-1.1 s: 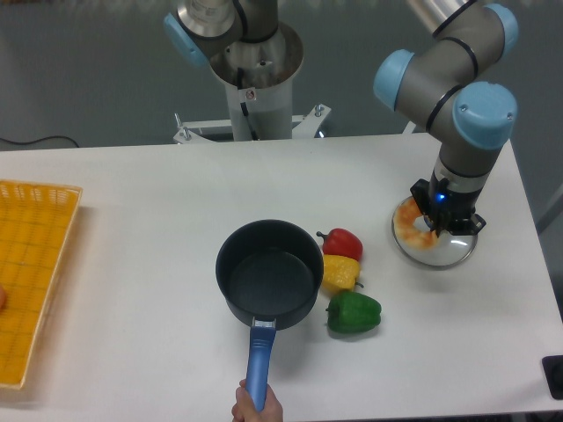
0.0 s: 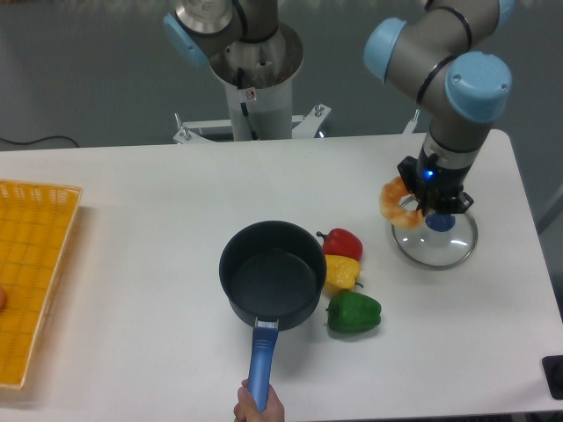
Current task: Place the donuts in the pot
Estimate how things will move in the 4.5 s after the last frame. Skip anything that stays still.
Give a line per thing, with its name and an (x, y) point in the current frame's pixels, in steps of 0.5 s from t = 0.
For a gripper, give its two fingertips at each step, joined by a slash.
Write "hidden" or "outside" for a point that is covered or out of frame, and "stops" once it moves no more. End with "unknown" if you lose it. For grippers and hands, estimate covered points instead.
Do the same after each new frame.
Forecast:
glazed donut: (403, 203) (373, 196) (340, 201) (304, 214) (300, 244) (296, 272) (287, 269) (282, 272) (285, 287) (280, 292)
dark pot with blue handle: (272, 286) (272, 286) (274, 288) (277, 289) (281, 290) (284, 290) (285, 290) (284, 291) (282, 291) (274, 289)
gripper: (426, 213)/(422, 210) (399, 200)/(394, 197) (358, 209)/(354, 207) (328, 219)/(323, 217) (324, 250)/(319, 248) (323, 277)/(317, 275) (343, 283)/(297, 266) (344, 283)/(296, 265) (334, 278)/(287, 259) (328, 272)/(280, 253)

